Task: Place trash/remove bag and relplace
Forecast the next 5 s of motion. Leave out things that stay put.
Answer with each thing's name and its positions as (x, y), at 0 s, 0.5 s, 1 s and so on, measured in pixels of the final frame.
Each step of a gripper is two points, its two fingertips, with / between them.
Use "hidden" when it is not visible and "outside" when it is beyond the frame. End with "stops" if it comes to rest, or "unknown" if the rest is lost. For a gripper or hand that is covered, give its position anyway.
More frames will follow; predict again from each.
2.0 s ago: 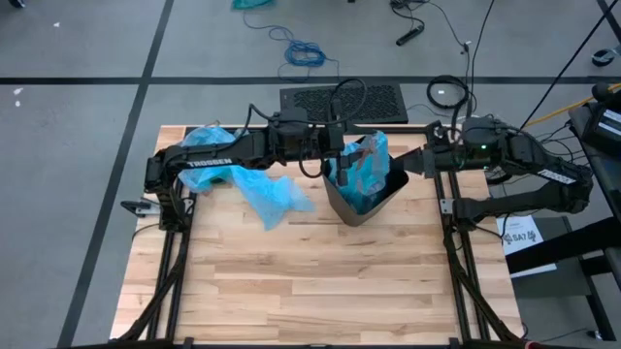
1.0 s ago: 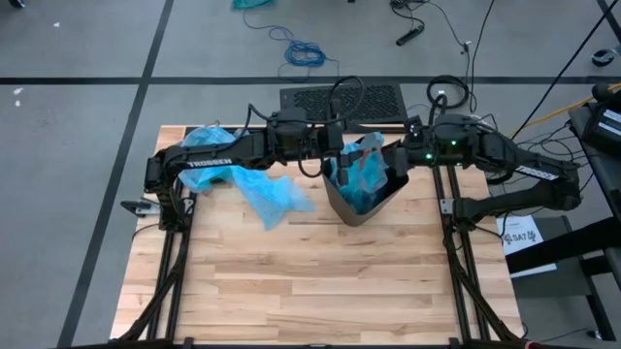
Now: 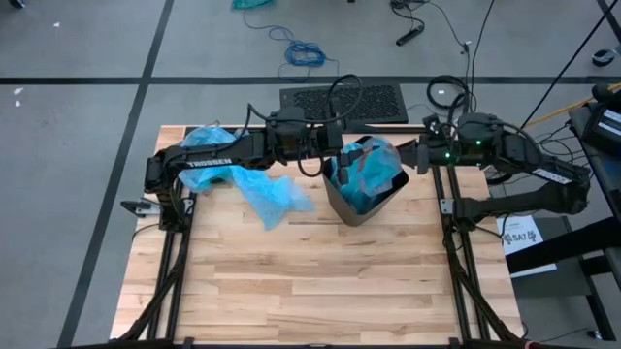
filled blue trash bag: (365, 174) (364, 174) (362, 174) (359, 171) (355, 168) (354, 167) (355, 168) (356, 169) stops
robot's left gripper: (377, 129)/(379, 146) (377, 129)/(379, 146) (375, 127)/(378, 144) (373, 118)/(377, 135) (368, 97)/(375, 113) (344, 71)/(354, 87) (336, 74)/(345, 90) (342, 89)/(351, 106) (349, 97)/(355, 115) (353, 98)/(359, 115) (350, 93)/(355, 110)
robot's right gripper: (384, 152)/(384, 152) (380, 143)/(380, 143) (372, 146)/(372, 146) (355, 155)/(355, 155) (346, 168)/(346, 168) (349, 177)/(349, 177) (364, 173)/(364, 173) (375, 137)/(375, 137) (349, 135)/(349, 135) (326, 146)/(326, 146) (336, 134)/(336, 134)

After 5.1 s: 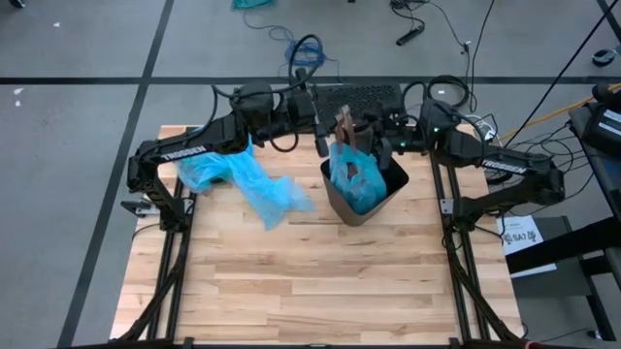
filled blue trash bag: (356, 174) (355, 172) (355, 170) (353, 172) (350, 170) (350, 163) (351, 163) (351, 159) (350, 157) (346, 158) (346, 159)
robot's left gripper: (349, 91)/(355, 108) (348, 87)/(354, 104) (346, 83)/(352, 100) (353, 88)/(358, 106) (345, 75)/(350, 92) (335, 68)/(341, 84) (334, 69)/(341, 85) (332, 67)/(339, 81) (330, 63)/(338, 77) (331, 64)/(339, 78) (334, 72)/(341, 87)
robot's right gripper: (337, 134)/(337, 134) (337, 131)/(337, 131) (342, 132)/(342, 132) (328, 146)/(328, 146) (326, 155)/(326, 155) (342, 132)/(342, 132) (352, 142)/(351, 138) (382, 136)/(377, 124) (379, 141)/(381, 127) (328, 132)/(331, 117) (314, 146)/(314, 145)

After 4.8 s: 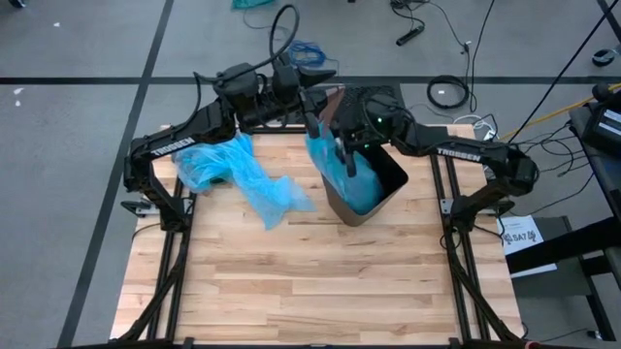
filled blue trash bag: (343, 163) (349, 154) (359, 148) (386, 92) (401, 106) (414, 122) (419, 147) (425, 155) (430, 164) (433, 170) (432, 173)
robot's left gripper: (334, 70)/(341, 84) (329, 79)/(335, 93) (308, 81)/(315, 95) (305, 93)/(311, 107) (302, 99)/(308, 112) (287, 109)/(295, 120) (273, 103)/(281, 114) (268, 98)/(276, 108) (272, 99)/(279, 109) (267, 130)/(274, 137) (265, 154)/(270, 161)
robot's right gripper: (312, 154)/(310, 143) (334, 129)/(334, 129) (354, 111)/(354, 111) (409, 31)/(409, 31) (424, 27)/(424, 27) (419, 104)/(419, 104) (423, 161)/(423, 161) (443, 161)/(443, 161) (421, 153)/(421, 153) (410, 173)/(410, 173) (404, 185)/(408, 184)

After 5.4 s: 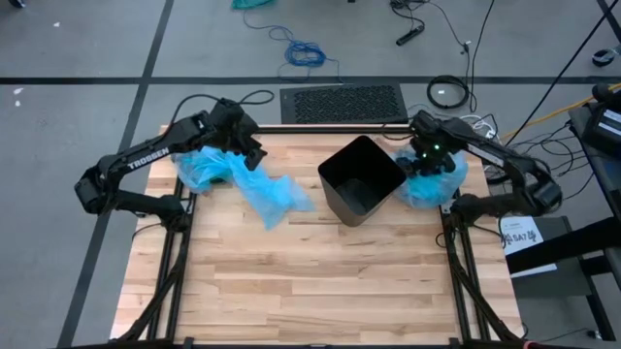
empty blue trash bag: (241, 175) (241, 175) (241, 175) (241, 175) (241, 175) (240, 175) (239, 175) (244, 162) (256, 127) (268, 92) (253, 114)
roll of blue bags: (231, 158) (231, 158) (231, 158) (231, 158) (231, 158) (231, 158) (231, 158) (238, 139) (254, 91) (270, 43) (264, 71)
robot's left gripper: (261, 147)/(266, 154) (260, 147)/(267, 152) (249, 154)/(259, 154) (244, 158)/(251, 154) (236, 162)/(253, 156) (238, 165)/(257, 155) (222, 160)/(239, 148) (233, 165)/(249, 155) (264, 152)/(266, 151) (270, 72)/(272, 73) (266, 64)/(269, 66)
robot's right gripper: (406, 179)/(417, 178) (417, 165)/(430, 164) (427, 139)/(439, 134) (428, 138)/(439, 130) (430, 140)/(441, 132) (432, 144)/(443, 135) (432, 143)/(443, 134) (432, 143)/(443, 135) (432, 142)/(443, 135) (430, 137)/(441, 131) (427, 126)/(438, 124)

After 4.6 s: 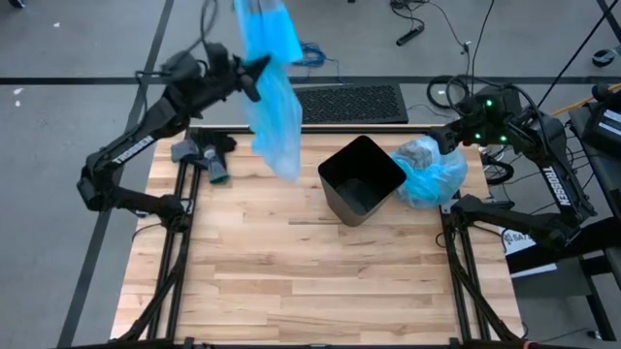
empty blue trash bag: (271, 85) (249, 121) (227, 157) (229, 179) (225, 180) (227, 182) (246, 118) (301, 88) (347, 116) (357, 119) (367, 115)
roll of blue bags: (274, 34) (262, 80) (250, 126) (247, 154) (249, 166) (257, 170) stops
robot's left gripper: (268, 58)/(270, 60) (258, 78)/(260, 80) (220, 134)/(223, 135) (229, 163)/(233, 163) (223, 164)/(232, 166) (222, 163)/(227, 164) (235, 100)/(235, 100) (281, 64)/(281, 64) (352, 103)/(352, 103) (354, 88)/(354, 88) (373, 107)/(373, 107)
robot's right gripper: (429, 134)/(440, 129) (426, 126)/(438, 124) (424, 126)/(436, 123) (422, 127)/(434, 122) (420, 127)/(432, 122) (418, 126)/(430, 121) (418, 125)/(429, 120) (417, 123)/(429, 118) (414, 123)/(426, 118) (409, 126)/(420, 120) (406, 130)/(417, 123)

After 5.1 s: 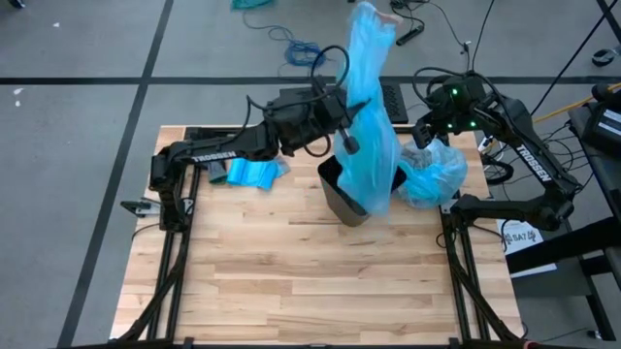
empty blue trash bag: (370, 114) (365, 124) (368, 139) (376, 146) (375, 146) (375, 148) (371, 151) (362, 154) (357, 160) (358, 166) (360, 167)
robot's left gripper: (370, 99)/(370, 99) (369, 127)/(369, 127) (372, 152)/(372, 152) (373, 154)/(373, 154) (369, 142)/(370, 144) (373, 148)/(375, 152) (362, 179)/(364, 188) (353, 174)/(355, 182) (328, 172)/(332, 181) (320, 164)/(325, 172) (319, 160)/(325, 168)
robot's right gripper: (406, 130)/(417, 122) (407, 130)/(417, 123) (409, 133)/(418, 126) (398, 124)/(402, 118) (390, 136)/(391, 126) (384, 140)/(384, 128) (385, 144)/(384, 131) (392, 171)/(390, 159) (384, 136)/(388, 122) (368, 135)/(369, 132) (376, 132)/(376, 132)

